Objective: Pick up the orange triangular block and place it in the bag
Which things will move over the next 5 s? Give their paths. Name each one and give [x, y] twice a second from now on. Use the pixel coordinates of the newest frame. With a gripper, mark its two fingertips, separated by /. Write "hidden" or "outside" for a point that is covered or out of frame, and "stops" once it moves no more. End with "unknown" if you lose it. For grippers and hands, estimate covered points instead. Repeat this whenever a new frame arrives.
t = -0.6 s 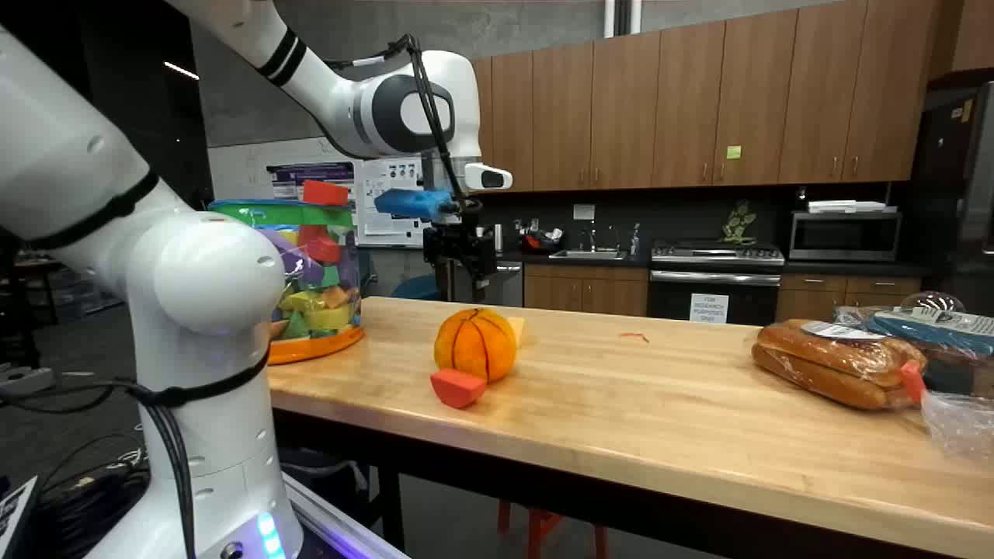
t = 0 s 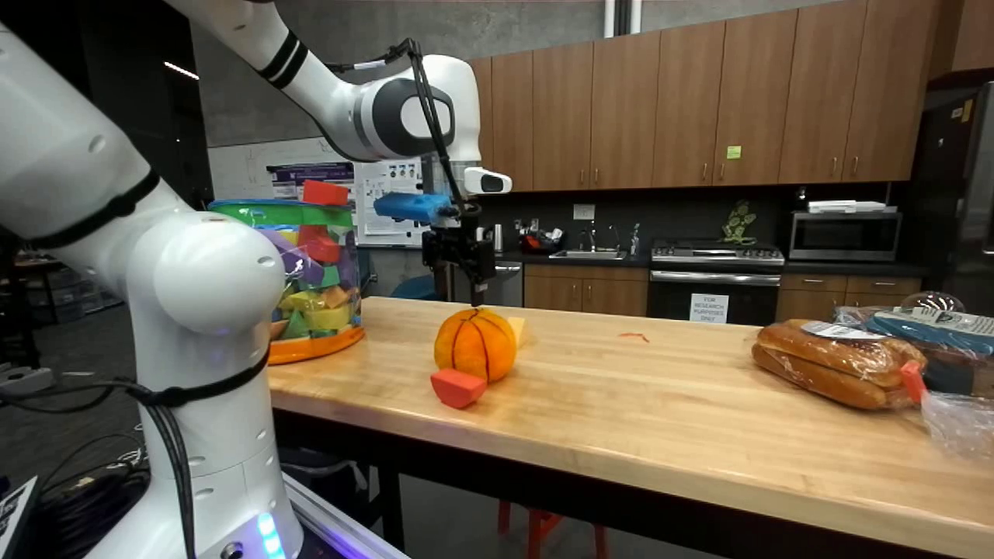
gripper: [477, 307]/[443, 295] [477, 307]/[443, 295] [477, 307]/[443, 295] [477, 307]/[443, 295] [481, 301]/[446, 291] [509, 252]/[469, 253] [510, 241]/[470, 246] [509, 274]/[470, 274] [512, 299]/[475, 296] [524, 325]/[486, 321] [531, 329]/[493, 325]

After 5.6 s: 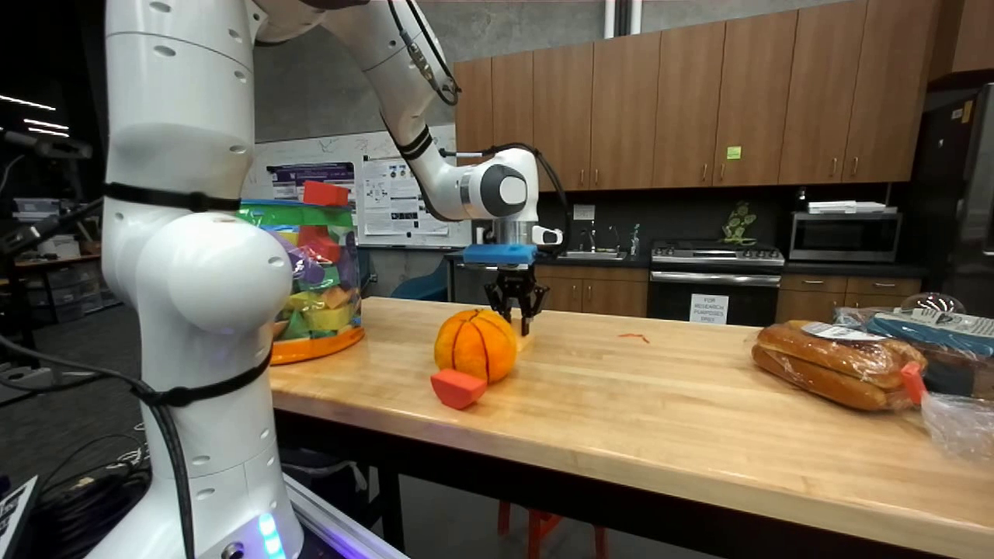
orange triangular block: [519, 331] [523, 332] [532, 262] [525, 182] [477, 134] [435, 121] [420, 123] [399, 126] [368, 127] [337, 127] [309, 138]
gripper: [524, 334]/[508, 332] [528, 334]/[512, 332] [547, 278]/[530, 281] [536, 174]/[519, 182] [484, 126]/[469, 136] [441, 112]/[429, 122] [419, 118]/[409, 129] [435, 121]/[424, 131] [401, 116]/[388, 125] [349, 116]/[335, 123] [315, 134]/[301, 138]

